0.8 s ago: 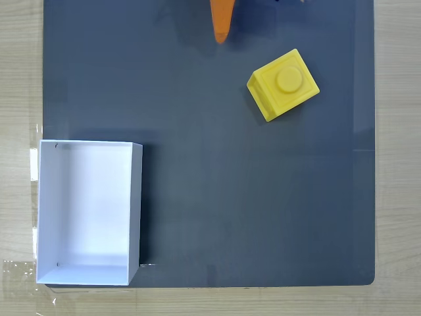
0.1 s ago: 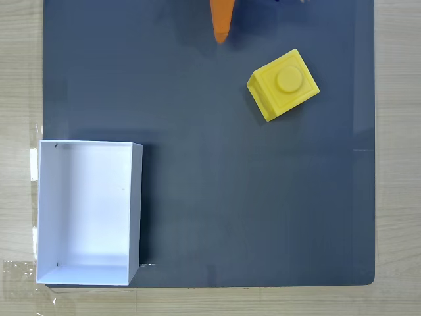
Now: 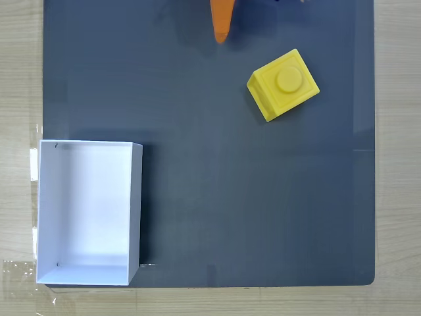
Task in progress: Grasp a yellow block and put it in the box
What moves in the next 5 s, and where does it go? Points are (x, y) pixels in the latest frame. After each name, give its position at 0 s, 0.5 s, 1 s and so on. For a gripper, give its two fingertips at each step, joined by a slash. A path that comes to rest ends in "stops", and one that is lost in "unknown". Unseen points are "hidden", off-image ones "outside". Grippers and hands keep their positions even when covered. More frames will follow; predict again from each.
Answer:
yellow block: (282, 85) (282, 85) (282, 85) (282, 85) (282, 85) (282, 85) (281, 85) (238, 113) (165, 159) (93, 205) (86, 226)
gripper: (220, 42)/(221, 43) (220, 42)/(221, 43) (220, 43)/(221, 44) (241, 48)/(262, 77) (265, 52)/(302, 102) (257, 57)/(294, 101) (263, 72)/(285, 97) (286, 146)/(311, 174) (112, 232)/(106, 271) (94, 205)/(87, 234) (93, 203)/(83, 270)

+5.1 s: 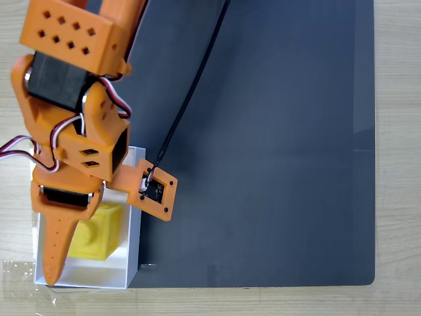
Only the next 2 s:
gripper: (93, 203)/(83, 271) (84, 197)/(65, 240) (219, 64)/(219, 64) (232, 43)/(232, 44) (233, 44)/(233, 44)

